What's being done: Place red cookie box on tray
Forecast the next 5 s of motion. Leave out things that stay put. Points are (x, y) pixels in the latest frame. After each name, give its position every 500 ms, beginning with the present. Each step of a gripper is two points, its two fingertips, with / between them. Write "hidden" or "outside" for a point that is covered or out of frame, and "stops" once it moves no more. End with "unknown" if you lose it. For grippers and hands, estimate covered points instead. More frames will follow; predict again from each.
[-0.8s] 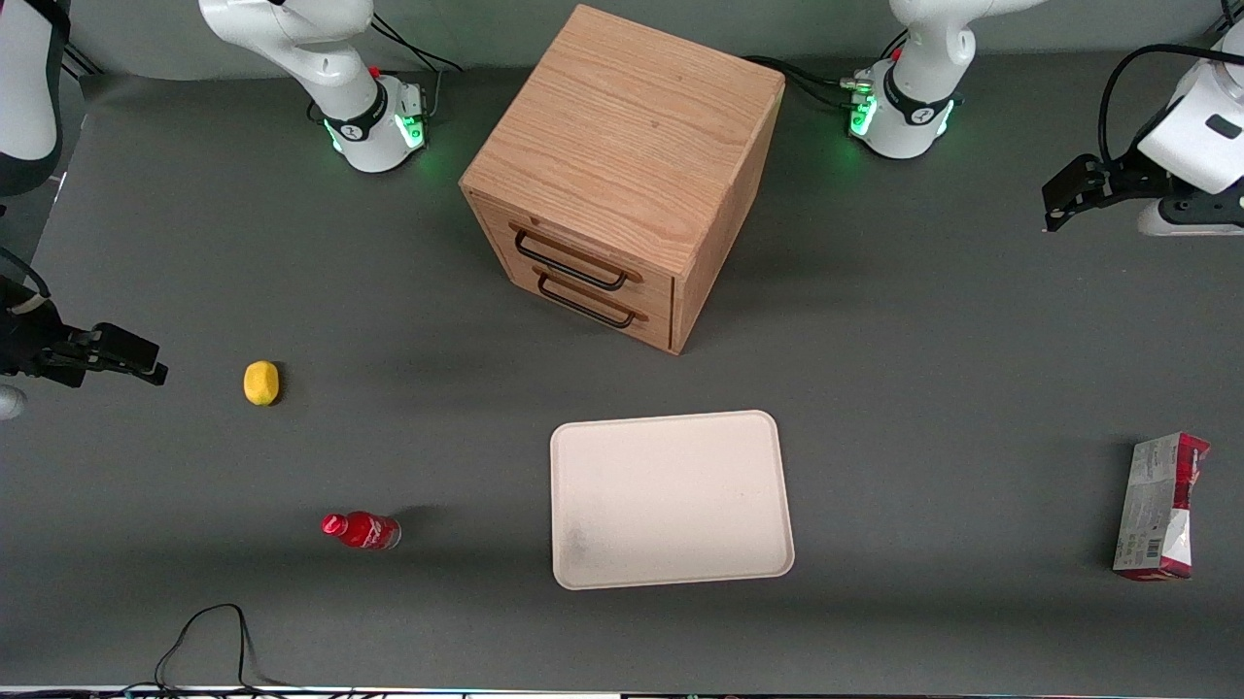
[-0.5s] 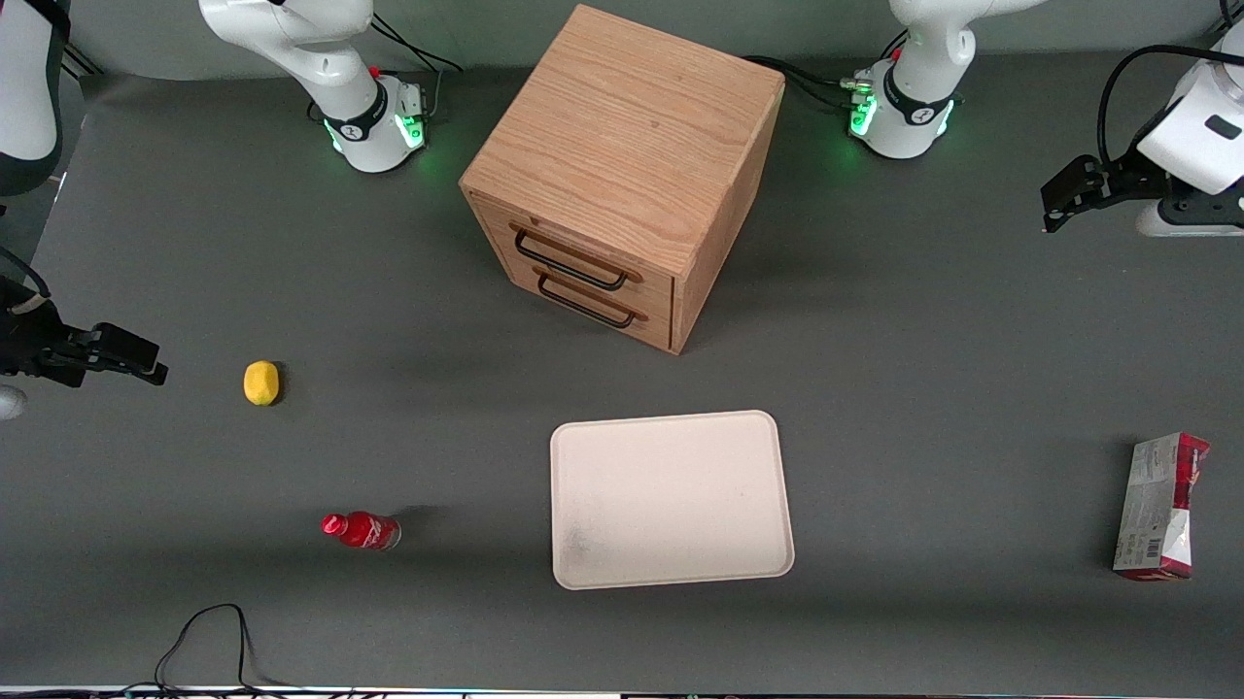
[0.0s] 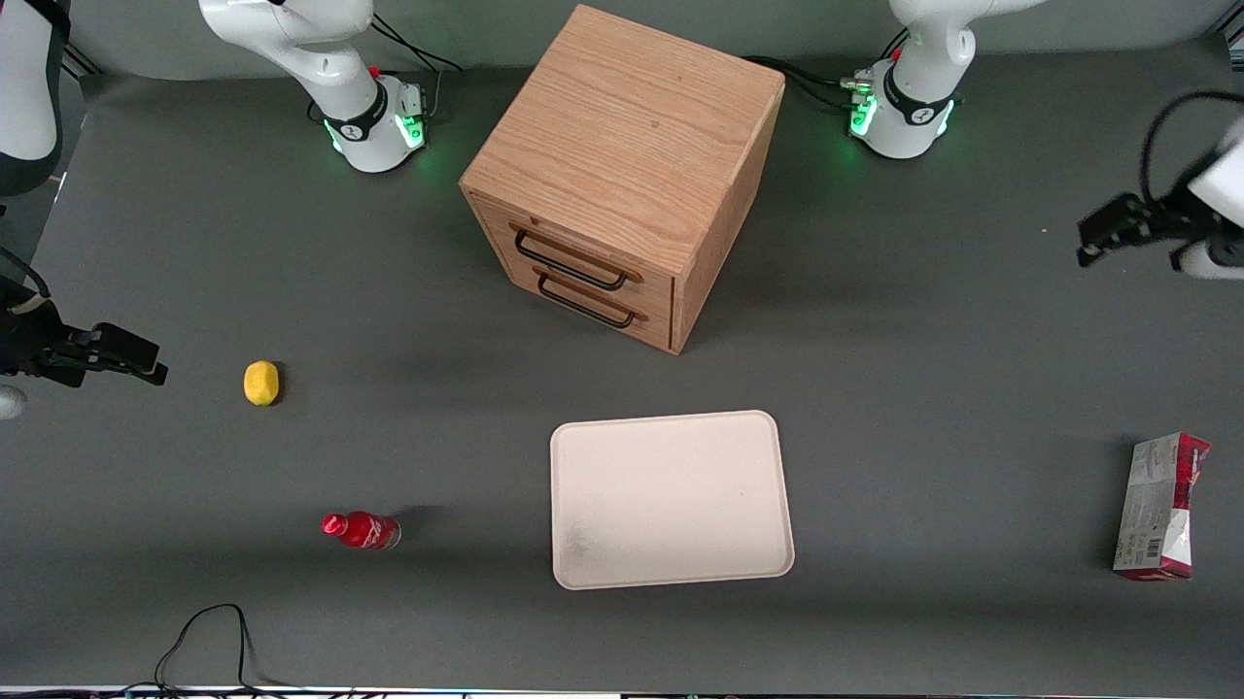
red cookie box: (1160, 507) (1160, 507) (1160, 507) (1160, 507) (1158, 508) (1161, 507) (1116, 460) (968, 463) (805, 476) (774, 482) (770, 482)
gripper: (1084, 263)/(1169, 266) (1180, 402)/outside (1179, 454)/outside (1154, 484)/(1220, 511) (1151, 498)/(1161, 502) (1159, 502)/(1164, 504) (1111, 451)/(1116, 452) (907, 434)/(912, 434) (776, 468)/(780, 468) (759, 475)/(763, 475) (752, 480)/(777, 478)

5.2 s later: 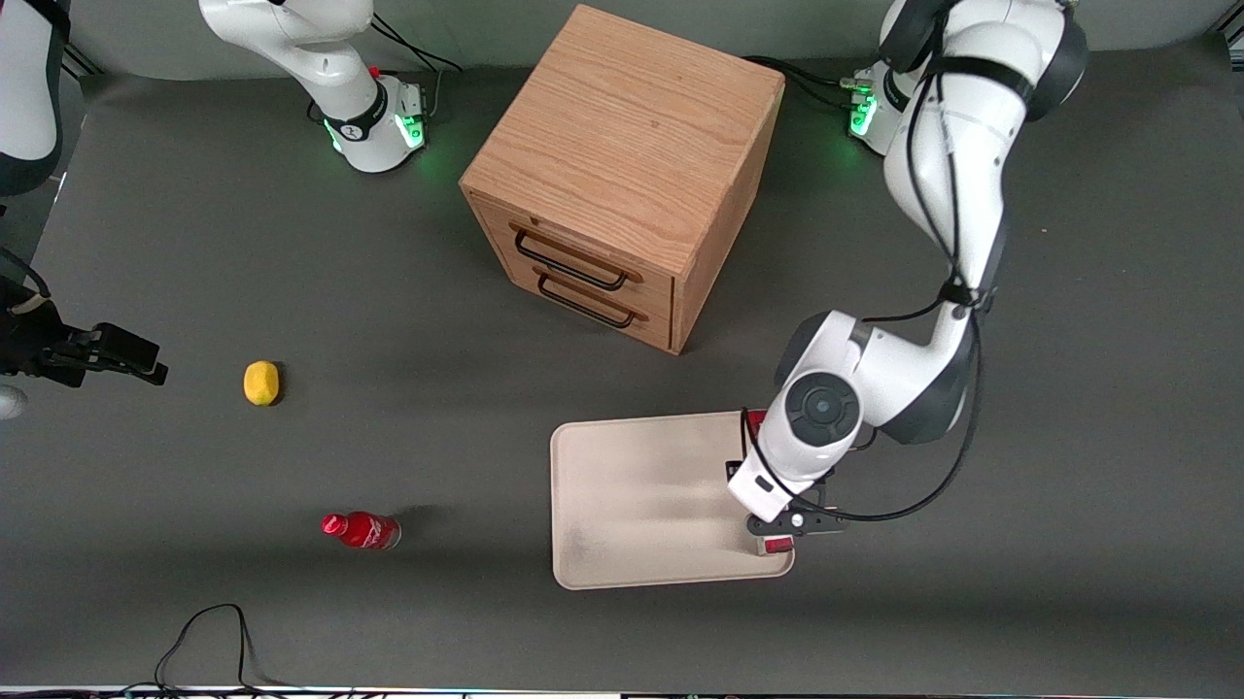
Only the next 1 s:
gripper: (749, 483)/(789, 480) (886, 440)/(955, 426) (1064, 327)/(1147, 324)

